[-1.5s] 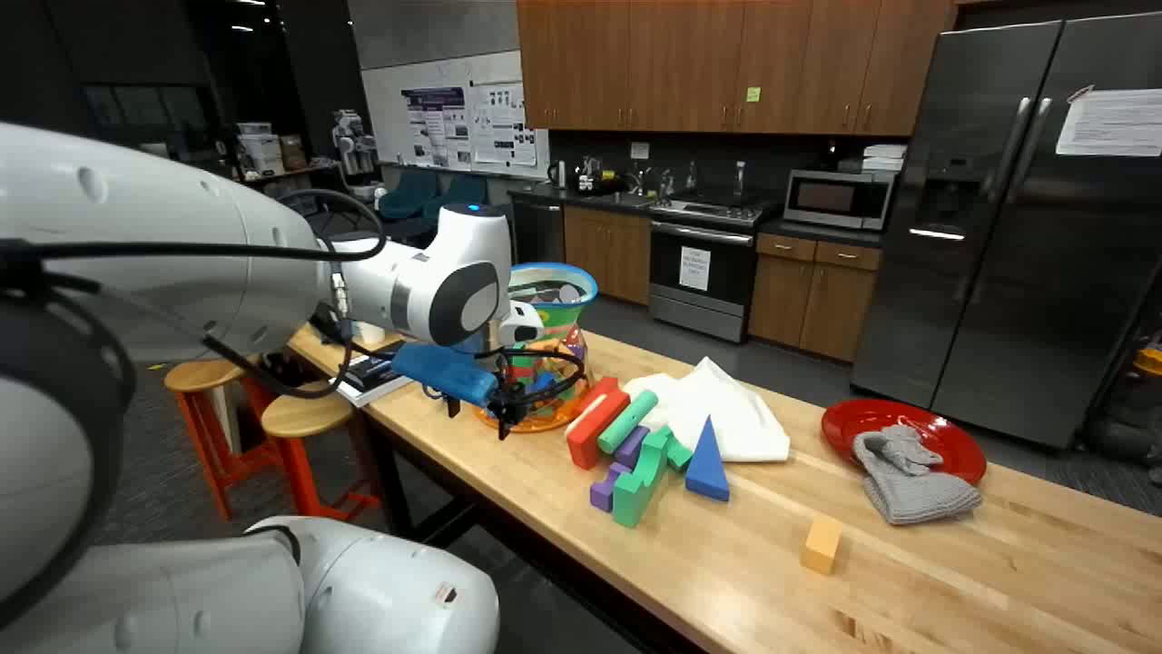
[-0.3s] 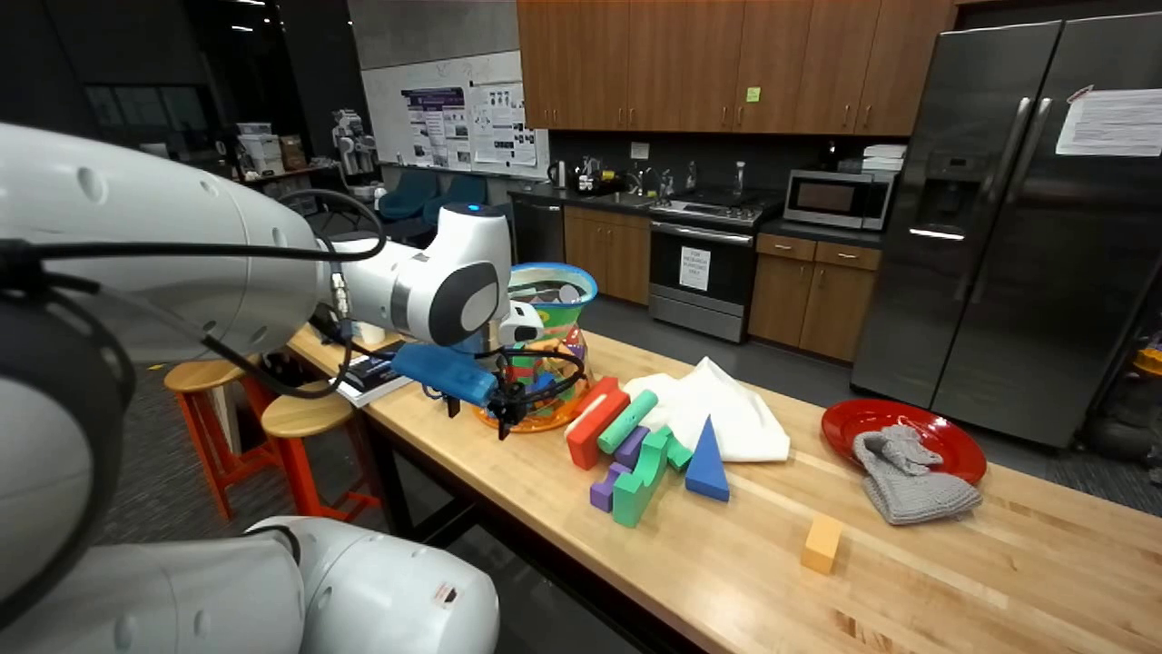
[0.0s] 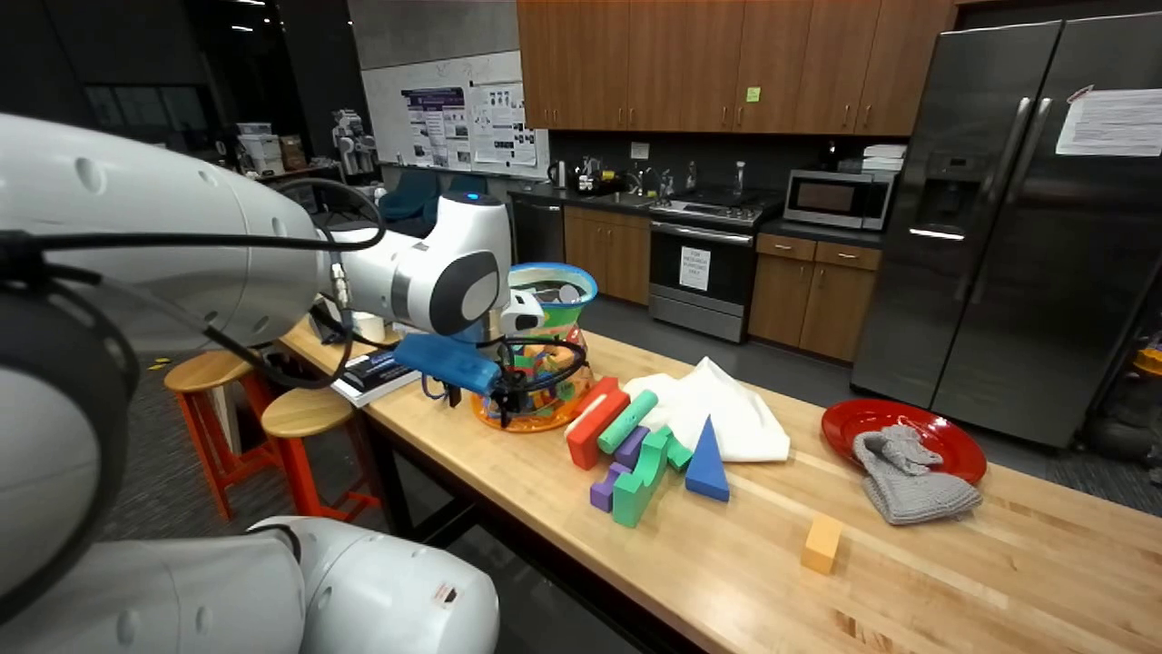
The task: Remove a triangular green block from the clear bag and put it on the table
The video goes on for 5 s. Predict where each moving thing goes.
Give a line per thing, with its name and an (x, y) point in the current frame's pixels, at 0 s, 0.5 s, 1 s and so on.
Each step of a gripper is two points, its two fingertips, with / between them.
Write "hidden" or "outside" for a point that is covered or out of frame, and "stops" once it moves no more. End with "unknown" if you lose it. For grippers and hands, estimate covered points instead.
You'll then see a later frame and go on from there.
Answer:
gripper: (506, 426)/(460, 407) (522, 385)/(475, 369) (539, 339)/(492, 326) (576, 298)/(530, 294) (575, 276)/(532, 277) (541, 276)/(501, 279) (530, 297)/(492, 301) (539, 317)/(501, 321) (555, 330)/(516, 333) stops

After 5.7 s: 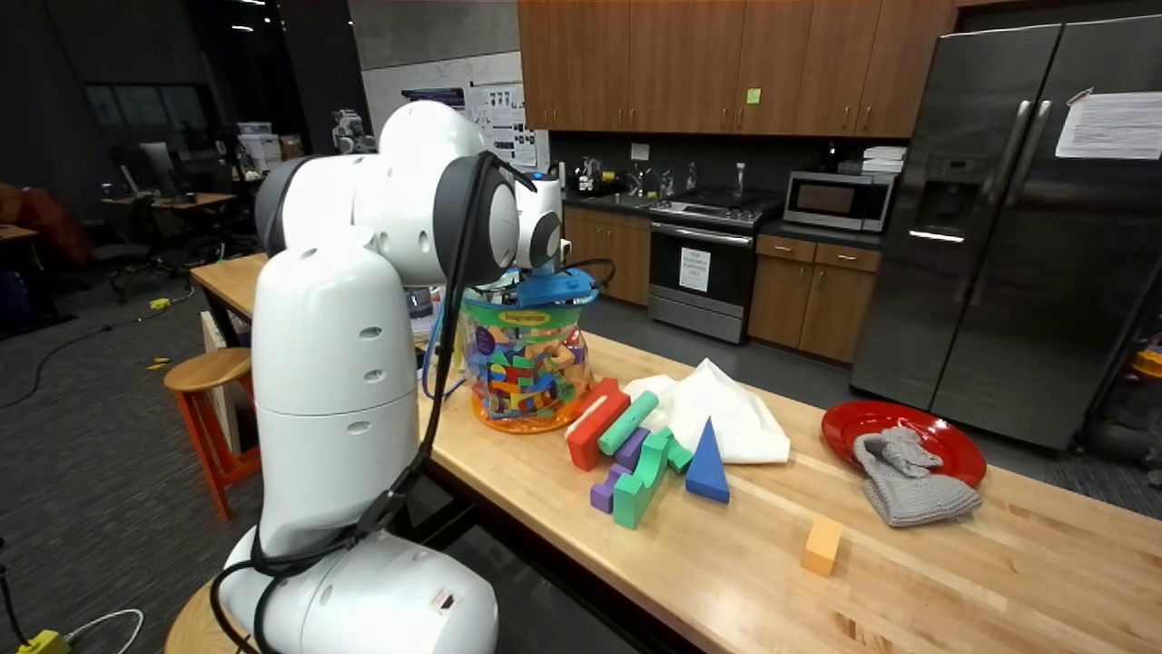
gripper: (557, 330)/(519, 336) (557, 330)/(520, 336) (549, 321)/(512, 328) (526, 318)/(490, 324) (517, 320)/(482, 326) (517, 321)/(482, 328) (525, 334)/(490, 340) (545, 341)/(509, 346) (550, 340)/(513, 345) (541, 348)/(504, 353) (538, 350)/(501, 355)

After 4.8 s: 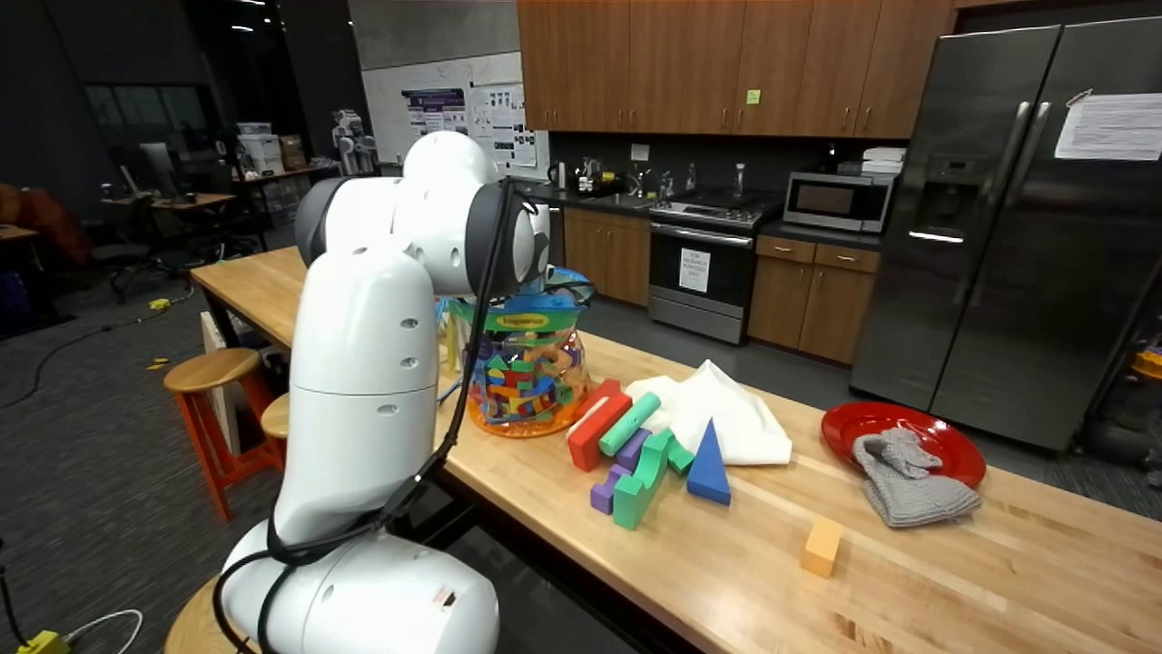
green triangular block: hidden hidden (514, 355) (514, 351) (510, 338) (503, 319) (504, 298) (508, 283) (514, 269) (534, 262) (581, 270)
gripper: (538, 350)/(502, 355) (532, 354)/(506, 357) (521, 353)/(510, 354) (513, 345)/(512, 345) (509, 330)/(508, 330) (501, 310)/(500, 310) (500, 290)/(500, 290) (506, 269)/(505, 269) (510, 253)/(510, 253) (534, 248)/(534, 248) (585, 253)/(585, 253)

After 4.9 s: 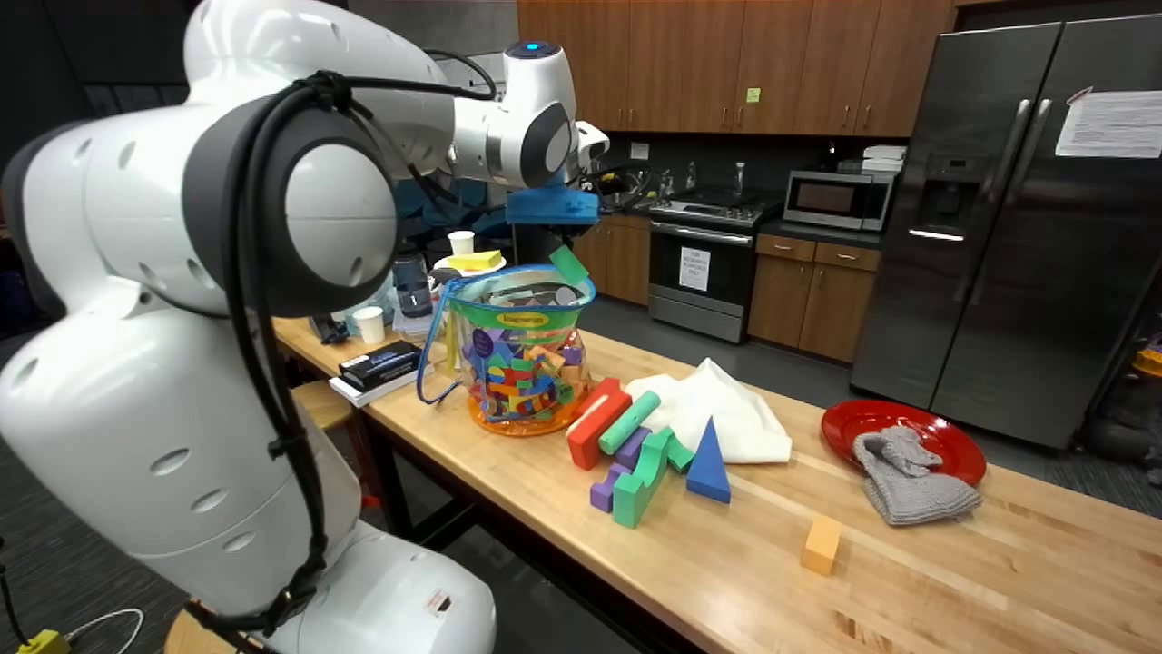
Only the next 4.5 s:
green triangular block: (568, 265) (614, 282) (640, 300) (655, 312) (661, 320) (652, 337) (648, 363) (648, 382) (654, 396) (661, 407)
gripper: (571, 250)/(571, 250) (618, 265)/(617, 265) (643, 282)/(642, 282) (660, 284)/(659, 284) (668, 295)/(667, 294) (656, 312)/(655, 311) (650, 341)/(650, 341) (650, 361)/(649, 361) (648, 375)/(645, 375) (652, 377)/(639, 375)

